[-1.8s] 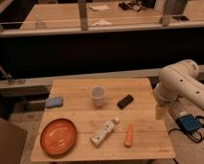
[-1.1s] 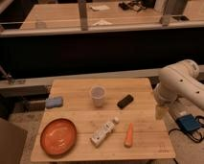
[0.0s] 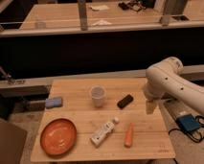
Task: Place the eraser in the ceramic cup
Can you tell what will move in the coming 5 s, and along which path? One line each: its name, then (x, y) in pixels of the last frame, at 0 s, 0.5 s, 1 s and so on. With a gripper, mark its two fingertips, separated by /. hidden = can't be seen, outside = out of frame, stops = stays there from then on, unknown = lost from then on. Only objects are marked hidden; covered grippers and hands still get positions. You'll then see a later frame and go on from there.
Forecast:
robot's right gripper: (148, 114)/(141, 92) (146, 112)/(139, 91) (144, 111)/(137, 90) (142, 109)/(135, 89) (140, 108)/(133, 89) (138, 109)/(131, 91) (136, 109)/(129, 92) (134, 111)/(127, 94) (133, 111)/(125, 95) stops

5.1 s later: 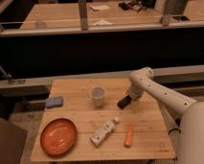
robot's right gripper: (133, 111)/(125, 96) (132, 109)/(126, 98) (129, 106)/(127, 102) (129, 99)/(128, 97) (128, 100)/(126, 96) (131, 106)/(122, 92) (128, 100)/(121, 90) (129, 104)/(122, 94) (131, 105)/(120, 91) (131, 108)/(120, 94) (131, 109)/(120, 95)

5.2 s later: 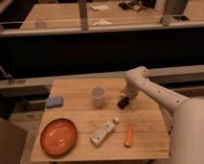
black eraser: (125, 101) (125, 101) (126, 102) (125, 101) (124, 96) (120, 92) (116, 89) (111, 87) (107, 86) (103, 87) (102, 87)
robot's right gripper: (131, 109)/(120, 95) (130, 110)/(119, 96) (126, 107)/(120, 100) (124, 101)/(123, 100) (121, 97)/(120, 96) (118, 92)/(117, 91) (111, 89)/(110, 88) (107, 88)/(105, 87) (103, 88)/(102, 87) (99, 88)/(97, 87) (99, 90)/(96, 88)

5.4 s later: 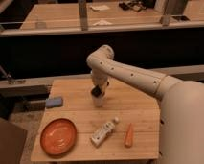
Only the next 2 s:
black eraser: (100, 88) (97, 88) stops

